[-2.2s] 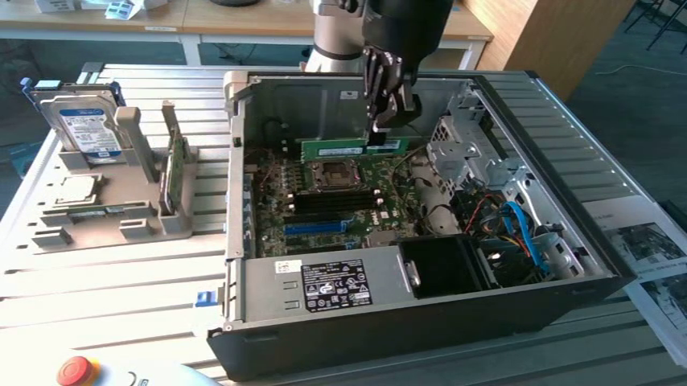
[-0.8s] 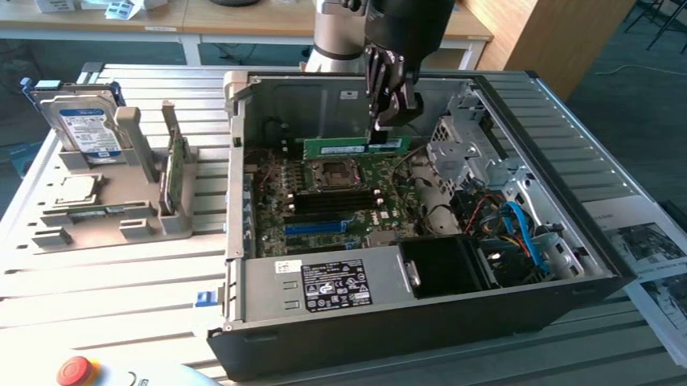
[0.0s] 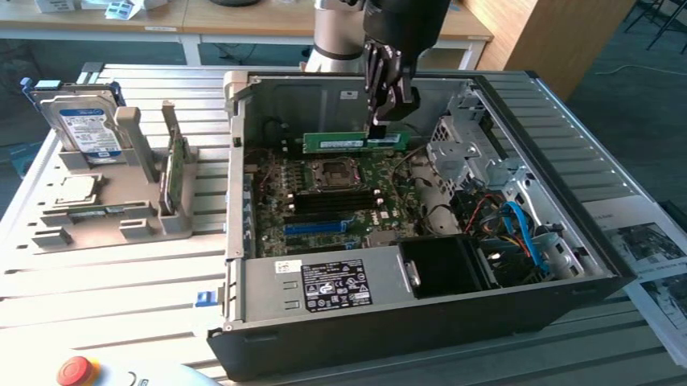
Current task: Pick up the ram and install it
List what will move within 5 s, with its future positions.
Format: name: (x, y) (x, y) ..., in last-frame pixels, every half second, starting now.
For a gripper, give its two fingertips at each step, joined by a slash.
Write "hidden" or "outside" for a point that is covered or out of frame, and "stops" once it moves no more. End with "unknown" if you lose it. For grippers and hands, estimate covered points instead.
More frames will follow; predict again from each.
green RAM stick: (355, 142) (355, 138) (354, 133) (353, 129) stops
gripper: (372, 136)/(372, 137) (371, 133)/(372, 134) (370, 129)/(370, 129) (369, 124)/(369, 125) (367, 120)/(367, 121) stops

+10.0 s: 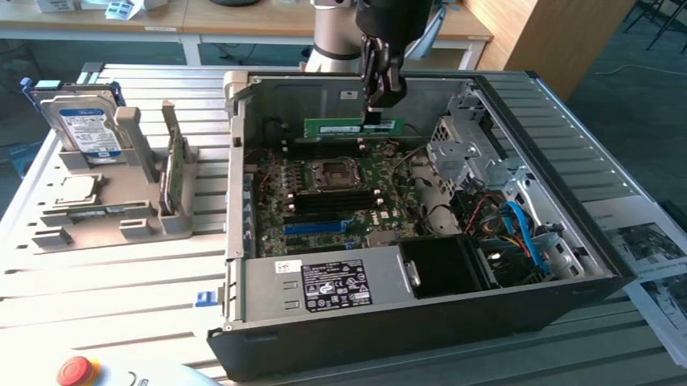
green RAM stick: (353, 128) (353, 129) (353, 129) (353, 130) (353, 132) (352, 135) (352, 138) (351, 141) (351, 143) stops
gripper: (368, 122)/(369, 123) (368, 123)/(368, 124) (368, 123)/(368, 124) (368, 123)/(368, 124) (367, 126)/(368, 127) (367, 130)/(367, 130) (366, 133)/(366, 133) (366, 136)/(366, 137) (365, 138)/(365, 139) stops

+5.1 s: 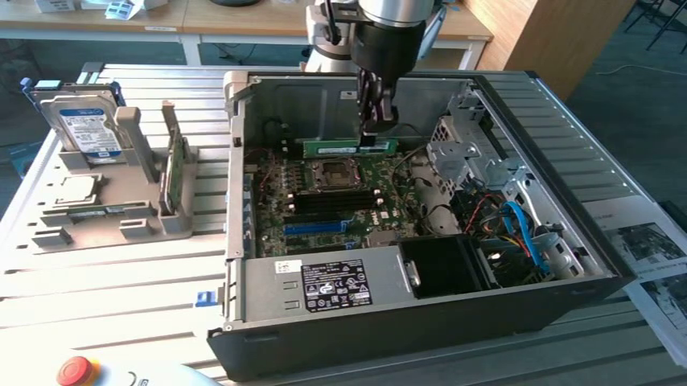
green RAM stick: (350, 148) (350, 151) (349, 153) (349, 156) (348, 160) (347, 164) (347, 168) (346, 171) (345, 173) stops
gripper: (364, 143)/(364, 144) (363, 146)/(364, 147) (363, 149)/(363, 149) (362, 151)/(363, 152) (362, 155)/(362, 155) (361, 158)/(361, 159) (360, 162)/(360, 163) (359, 166)/(360, 167) (359, 169)/(359, 170) stops

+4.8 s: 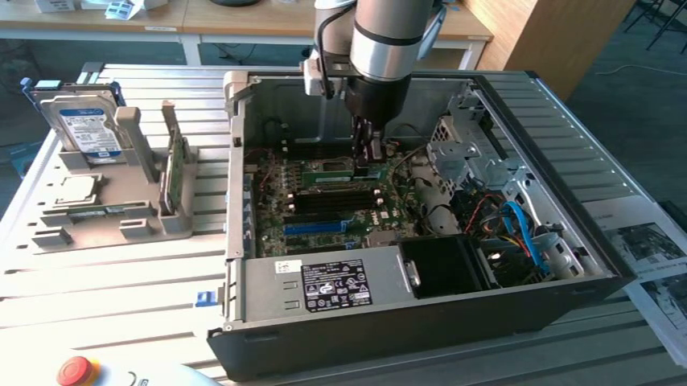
gripper: (358, 173)/(358, 174) (357, 176)/(357, 177) (357, 179)/(357, 179) (356, 179)/(357, 180) (356, 179)/(356, 180) (355, 179)/(355, 180) (353, 179)/(353, 180) (353, 180)/(353, 181) (353, 182)/(353, 182) stops

